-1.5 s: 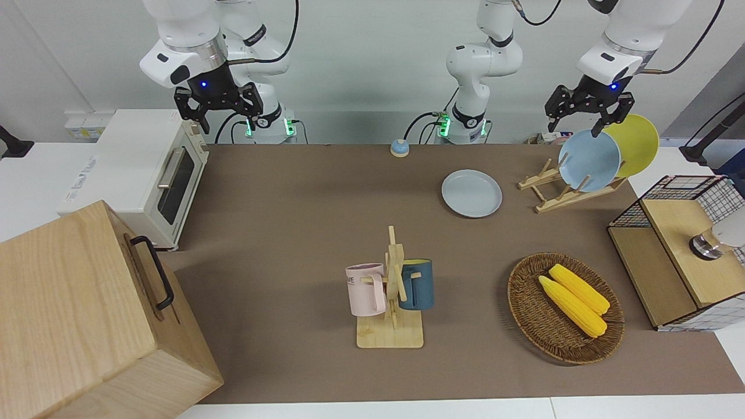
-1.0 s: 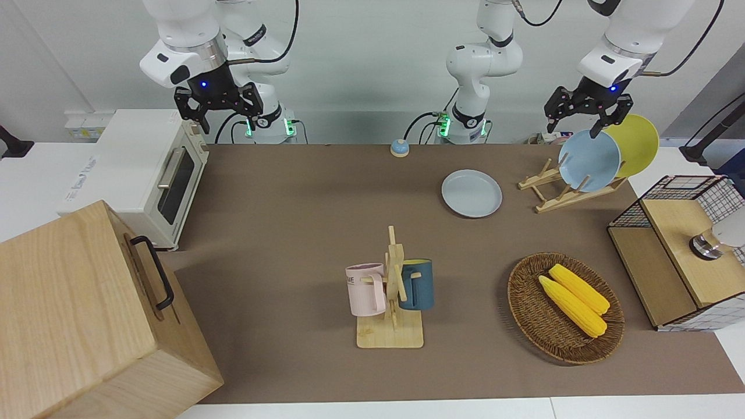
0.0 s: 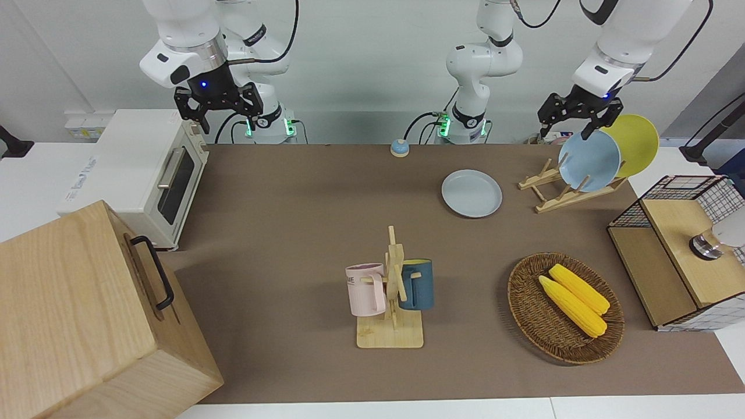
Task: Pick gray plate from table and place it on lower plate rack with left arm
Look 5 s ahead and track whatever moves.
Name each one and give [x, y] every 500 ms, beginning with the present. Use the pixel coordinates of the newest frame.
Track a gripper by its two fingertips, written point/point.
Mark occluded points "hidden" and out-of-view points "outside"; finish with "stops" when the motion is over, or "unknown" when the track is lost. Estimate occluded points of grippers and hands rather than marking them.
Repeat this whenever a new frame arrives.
robot's left gripper: [546, 134]/[584, 137] [526, 149]/[561, 151] [511, 165]/[543, 166] [497, 179]/[527, 180] [489, 185]/[517, 186] [484, 192]/[512, 193] [480, 199]/[508, 200] [483, 202]/[503, 203] [490, 204]/[493, 204] [491, 204]/[491, 204] [498, 195]/[498, 195]

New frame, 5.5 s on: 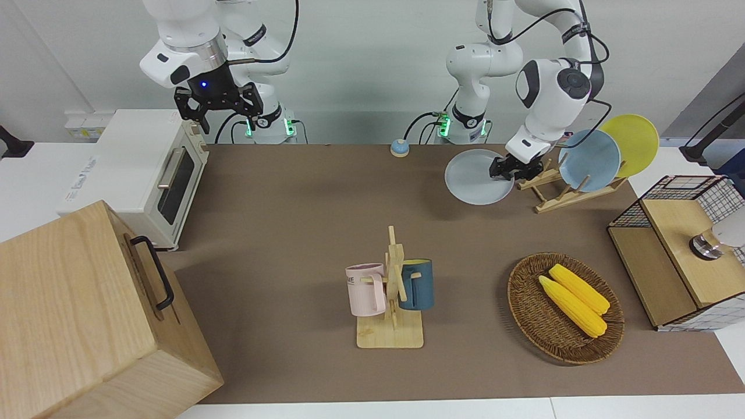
gray plate: [480, 177] [493, 160] [505, 144] [521, 142] [539, 140] [559, 139] [571, 143] [575, 152] [579, 158] [580, 161] [575, 163]
robot's left gripper: [506, 183]/[506, 183] [522, 166]/[522, 166] [534, 151]/[534, 151] [549, 146]/[549, 146] [571, 143]/[571, 143] [598, 137]/[598, 137] [611, 133]/[611, 133] [610, 136]/[610, 136] [616, 135]/[616, 135] [614, 137]/[614, 137] [608, 137]/[608, 137]

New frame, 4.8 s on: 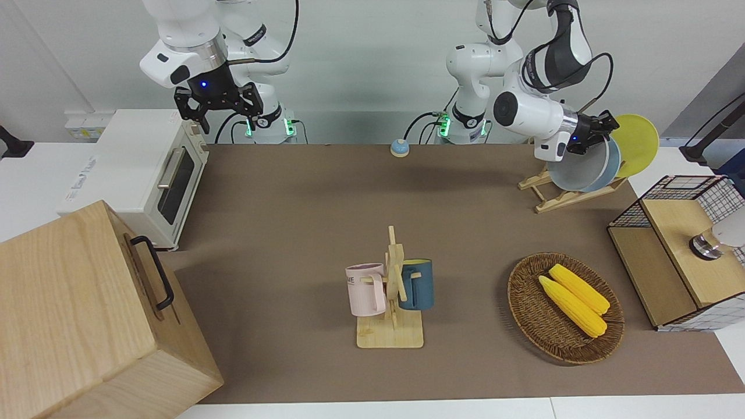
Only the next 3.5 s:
gray plate: [577, 162] [571, 164] [562, 170] [558, 173] stops
robot's left gripper: [610, 138]/[610, 138] [602, 139]/[602, 139] [593, 146]/[593, 146] [584, 153]/[584, 153] [579, 158]/[587, 150] [570, 166]/[593, 143] [558, 167]/[587, 143] [528, 166]/[559, 145]

